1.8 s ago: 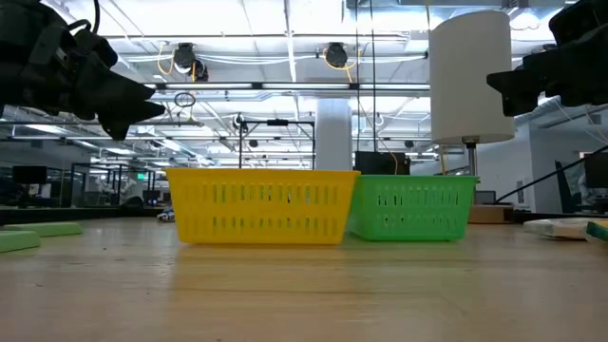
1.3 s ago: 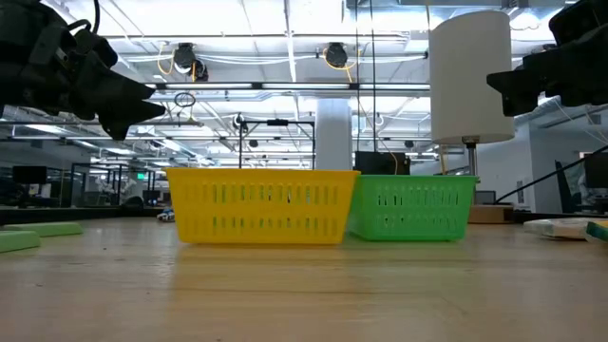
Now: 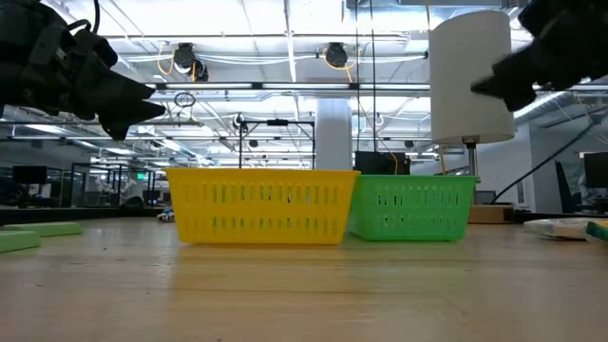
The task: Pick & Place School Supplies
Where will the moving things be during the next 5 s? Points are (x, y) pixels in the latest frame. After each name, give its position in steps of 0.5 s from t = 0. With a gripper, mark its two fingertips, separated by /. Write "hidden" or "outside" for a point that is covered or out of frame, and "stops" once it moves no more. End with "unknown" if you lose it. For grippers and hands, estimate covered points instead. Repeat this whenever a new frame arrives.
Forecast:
slim yellow supply pack: (566, 228) (566, 228) (566, 228) (566, 228) (566, 228) (566, 228) (565, 226) (564, 217) (558, 188) (534, 146) (501, 94)
robot's right gripper: (489, 90)/(473, 105) (551, 202)/(525, 198) outside/(572, 227) outside/(590, 254) outside/(593, 255) outside/(591, 256) outside/(591, 256) outside/(587, 242) (599, 214)/(574, 215) (566, 182)/(541, 190) (519, 120)/(492, 132)

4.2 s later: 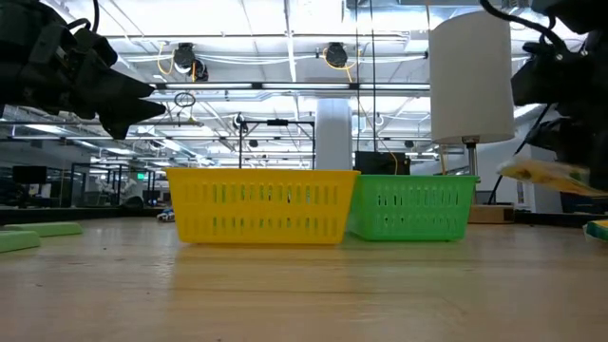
slim yellow supply pack: (555, 177) (521, 125) (489, 87) (459, 70) (430, 53) (391, 86) (378, 126) (381, 143) stops
robot's right gripper: (587, 201)/(563, 206) (546, 160)/(520, 170) (507, 96)/(479, 110) (482, 75)/(457, 88) (436, 78)/(417, 89) (393, 115)/(387, 121) (378, 159)/(374, 160) (390, 172)/(385, 173) stops

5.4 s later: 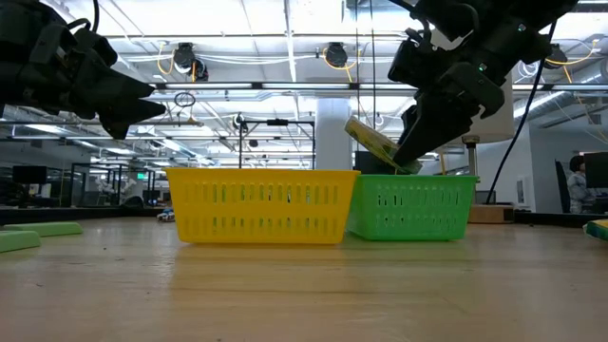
slim yellow supply pack: (383, 146) (385, 161) (391, 219) stops
yellow and white supply pack: hidden hidden hidden hidden hidden hidden hidden hidden (594, 228) (583, 221) (570, 213)
robot's right gripper: (387, 169)/(383, 171) (387, 169)/(383, 171) (389, 170)/(384, 173) (393, 162)/(384, 164) (434, 101)/(410, 113) (596, 172)/(555, 179) outside outside outside (595, 251)/(574, 245) (576, 248)/(562, 243)

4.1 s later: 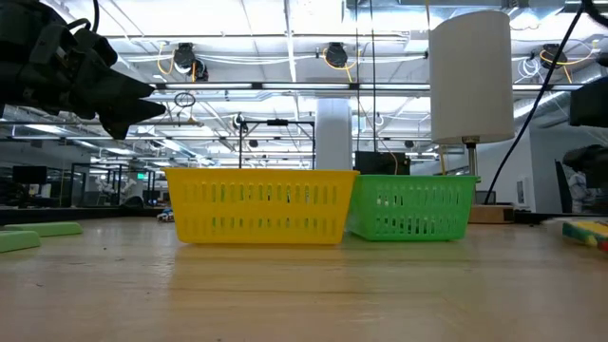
yellow and white supply pack: (594, 228) (580, 220) (567, 212) (554, 203) (509, 146) (476, 109) (447, 84) (418, 89) (394, 111) (395, 149) (401, 146)
robot's right gripper: outside/(590, 251) (591, 251)/(572, 245) (572, 247)/(558, 243) (554, 221)/(543, 221) (506, 162)/(495, 167) (467, 114)/(457, 121) (436, 97)/(426, 104) (412, 105)/(404, 114) (378, 127)/(373, 133) (389, 172)/(383, 174) (397, 175)/(390, 176)

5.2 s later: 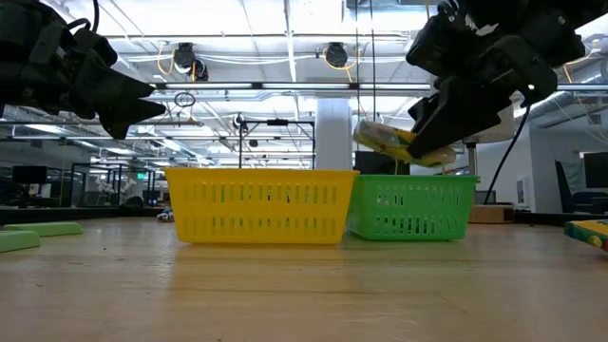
yellow and white supply pack: (404, 144) (405, 146) (407, 147) (407, 148) (406, 149) (406, 151) (406, 152) (408, 154) (408, 160) (412, 187) (417, 199)

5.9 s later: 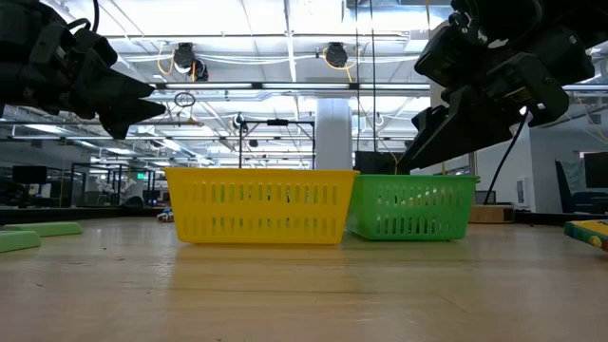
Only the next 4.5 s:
robot's right gripper: (402, 172)/(390, 174) (402, 172)/(390, 174) (434, 94)/(401, 114) outside outside outside outside outside outside outside

